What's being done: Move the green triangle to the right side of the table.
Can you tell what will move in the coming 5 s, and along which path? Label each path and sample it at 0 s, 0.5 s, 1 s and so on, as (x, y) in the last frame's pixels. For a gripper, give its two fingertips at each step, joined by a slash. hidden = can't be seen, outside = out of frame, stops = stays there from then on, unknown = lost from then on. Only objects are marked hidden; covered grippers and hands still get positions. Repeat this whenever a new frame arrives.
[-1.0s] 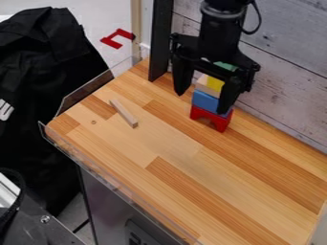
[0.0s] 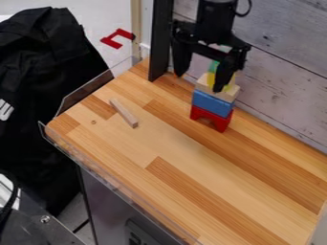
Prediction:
green triangular block: (223, 65) (223, 65) (223, 65) (223, 65) (223, 65) (222, 66) (222, 66) (222, 65) (221, 63) (222, 54) (243, 101)
black robot gripper: (179, 76)/(217, 92) (189, 54)/(226, 69) (195, 50)/(232, 63) (197, 53)/(234, 67) (196, 59)/(232, 72) (194, 63)/(230, 76) (196, 68)/(229, 80) (202, 72)/(230, 81) (204, 72)/(228, 80) (205, 64)/(231, 73) (225, 108)/(251, 121)

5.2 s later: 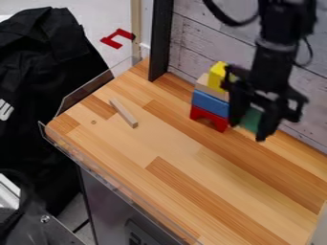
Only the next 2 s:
green triangular block: (251, 120) (262, 155) (272, 171) (273, 179) (270, 180)
black robot gripper: (233, 126)/(260, 141) (243, 159)/(269, 175) (254, 174)/(278, 191) (255, 179)/(281, 197) (246, 174)/(277, 195)

